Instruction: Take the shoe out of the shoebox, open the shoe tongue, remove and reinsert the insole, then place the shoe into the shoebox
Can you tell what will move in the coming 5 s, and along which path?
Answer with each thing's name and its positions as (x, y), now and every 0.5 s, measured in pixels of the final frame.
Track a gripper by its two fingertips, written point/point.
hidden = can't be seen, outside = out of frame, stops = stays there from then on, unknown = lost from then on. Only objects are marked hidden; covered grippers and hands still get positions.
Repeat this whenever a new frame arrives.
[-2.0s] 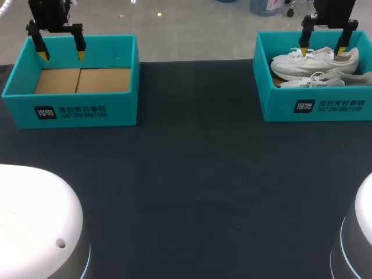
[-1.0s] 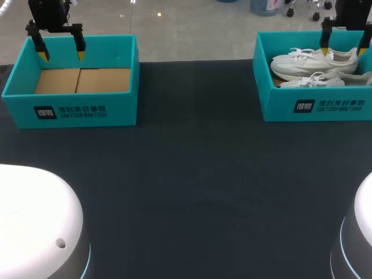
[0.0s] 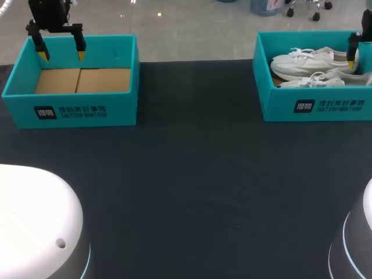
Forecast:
white sneaker: (328, 89) (328, 89) (328, 89) (328, 89) (328, 89) (331, 78) (333, 68) (335, 56) (336, 38) (337, 39) (324, 48)
robot's right gripper: (352, 68)/outside (353, 74)/outside (356, 79)/outside (358, 83)/outside (357, 90)/outside (368, 90)/(371, 90) outside outside outside outside outside

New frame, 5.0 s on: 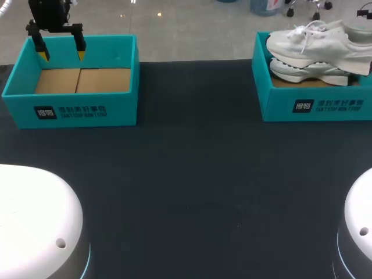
white sneaker: (324, 48) (301, 72) (270, 99) (238, 126) (224, 135) (215, 143) (204, 158) (197, 171) stops
robot's right gripper: outside (359, 72)/(363, 72) (324, 98)/(328, 98) (292, 125)/(296, 124) (284, 126)/(288, 125) (275, 130)/(278, 129) (260, 150)/(264, 149) (249, 161)/(252, 161) (246, 164)/(252, 163) (230, 152)/(258, 145) (231, 147)/(254, 130)

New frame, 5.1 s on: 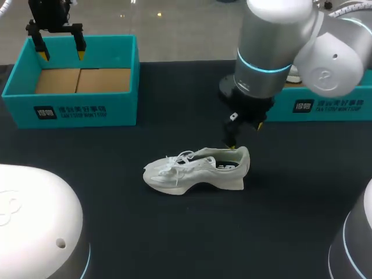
robot's right gripper: (231, 148)/(253, 129) (236, 147)/(245, 122) (251, 147)/(248, 120) (252, 148)/(249, 121) (253, 148)/(250, 121) (254, 159)/(251, 132) (258, 166)/(254, 140) (252, 176)/(249, 151) (242, 182)/(239, 158) (233, 184)/(231, 160) (229, 184)/(228, 164)

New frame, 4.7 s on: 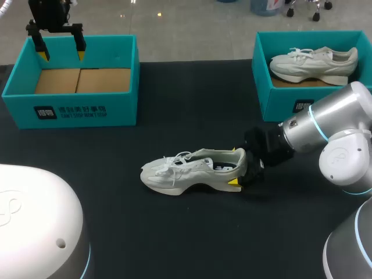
robot's left gripper: (49, 60)/(79, 59) (49, 60)/(79, 59) (49, 60)/(79, 59) (62, 71)/(92, 68) (90, 79)/(121, 76) (94, 81)/(125, 78) (114, 92)/(145, 91) (139, 112)/(171, 112) (163, 132)/(195, 133) (176, 144)/(207, 147) (185, 148)/(214, 154)

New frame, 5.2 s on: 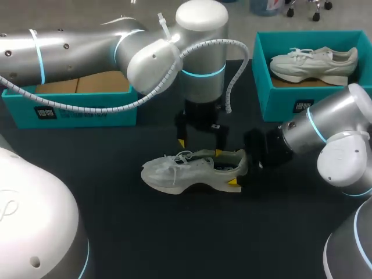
robot's left gripper: (187, 146)/(215, 154) (191, 150)/(218, 160) (184, 157)/(211, 166) (171, 158)/(201, 163) (173, 160)/(200, 162) (180, 158)/(184, 158) (165, 156)/(167, 156) (150, 165)/(155, 164) (143, 167)/(169, 163) (145, 153)/(175, 150) (154, 132)/(180, 140)

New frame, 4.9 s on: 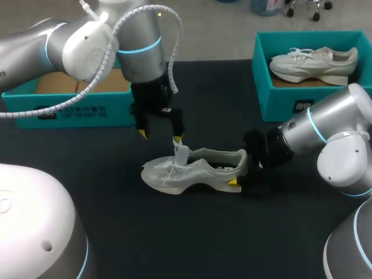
robot's left gripper: (149, 137)/(177, 142) (167, 119)/(187, 134) (179, 112)/(185, 132) (197, 126)/(198, 134) (204, 136)/(204, 136) (209, 150)/(209, 150) (217, 164)/(217, 164) (216, 174)/(216, 174) (214, 178)/(214, 181) (215, 175)/(214, 181) (212, 173)/(211, 180)

